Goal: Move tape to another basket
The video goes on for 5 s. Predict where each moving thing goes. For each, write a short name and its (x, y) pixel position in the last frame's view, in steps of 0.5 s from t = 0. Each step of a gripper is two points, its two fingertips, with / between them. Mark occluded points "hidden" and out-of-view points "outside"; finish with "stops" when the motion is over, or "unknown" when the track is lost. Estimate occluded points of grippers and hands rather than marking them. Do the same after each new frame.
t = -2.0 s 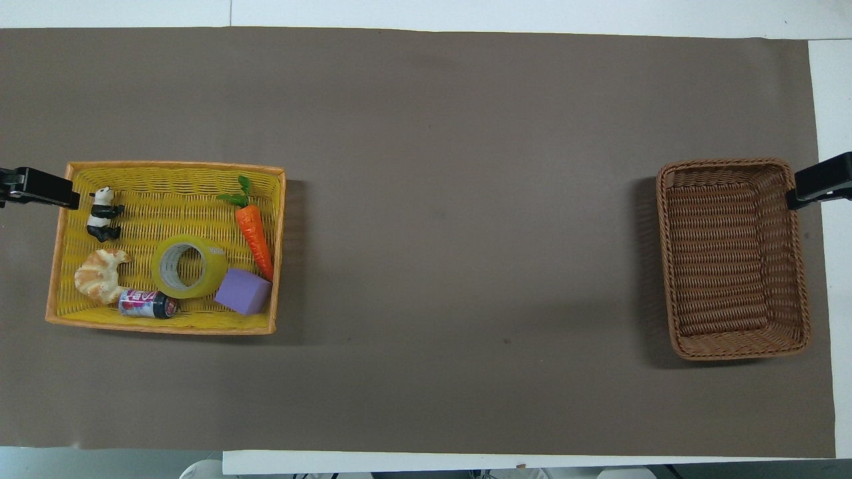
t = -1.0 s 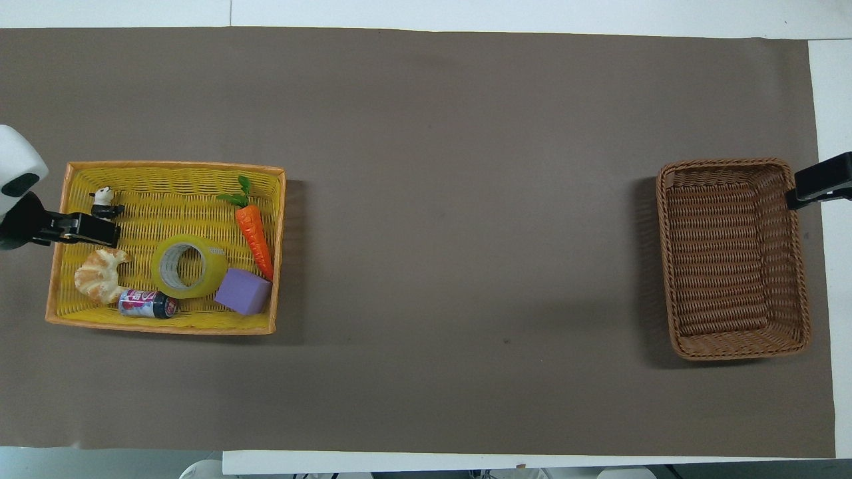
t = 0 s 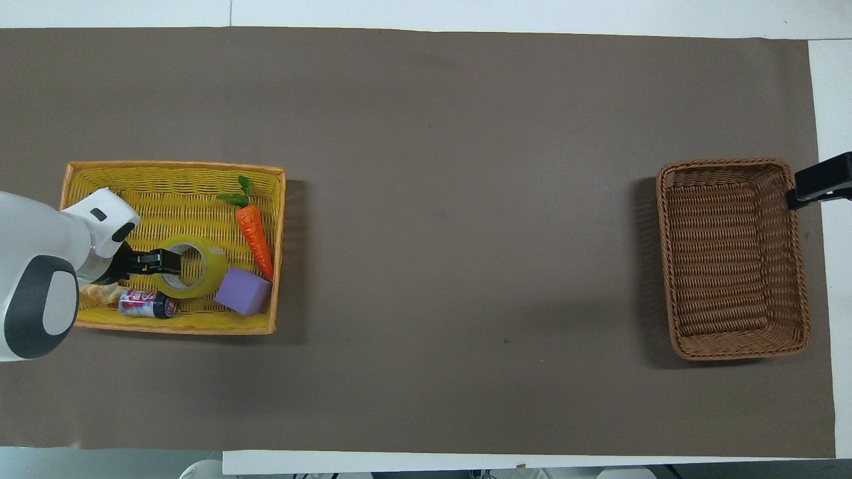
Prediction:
yellow tape roll: (189, 266) (189, 266) (189, 266) (190, 266) (186, 258) (228, 244) (332, 243) (398, 267) stops
left gripper: (181, 258)/(178, 270) (187, 263)/(184, 275) (195, 271)/(191, 281) (198, 270)/(194, 280) (186, 252)/(182, 264) (224, 232)/(220, 247) (323, 231)/(322, 251) (391, 253)/(387, 273) stops
right gripper: (787, 196)/(789, 206) (787, 196)/(789, 206) (787, 196)/(789, 206) (787, 196)/(789, 206) (787, 196)/(789, 206) (786, 196)/(789, 206) (725, 198)/(731, 206) (608, 192)/(642, 200) (509, 205)/(534, 218) (433, 233)/(458, 248) (413, 249)/(437, 262)

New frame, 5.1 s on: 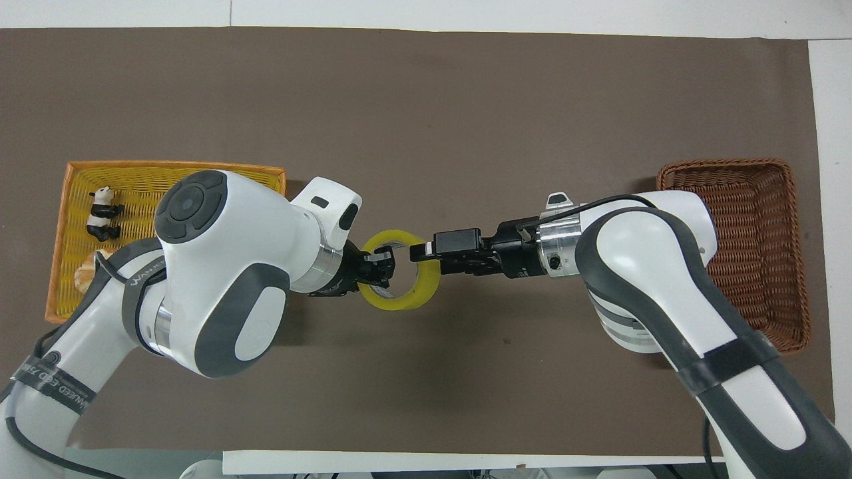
yellow tape roll: (398, 270) (398, 270) (399, 271) (440, 267) (647, 244) (730, 250) (727, 266) (723, 277) (719, 281) stops
left gripper: (391, 257)/(387, 278) (391, 257)/(387, 278) (392, 257)/(390, 280) (367, 257)/(363, 278) (179, 232)/(128, 254) (82, 236)/(21, 254) (76, 232)/(6, 247) (75, 228)/(9, 237) (71, 228)/(32, 233) (79, 224)/(71, 232) (109, 210)/(97, 218)
right gripper: (411, 251)/(435, 263) (410, 257)/(426, 265) (411, 260)/(422, 265) (451, 255)/(460, 259) (670, 234)/(680, 240) (756, 243)/(766, 249) (750, 258)/(757, 262) (743, 269)/(750, 273) (750, 264)/(762, 266) (775, 244)/(791, 247) (787, 237)/(791, 246)

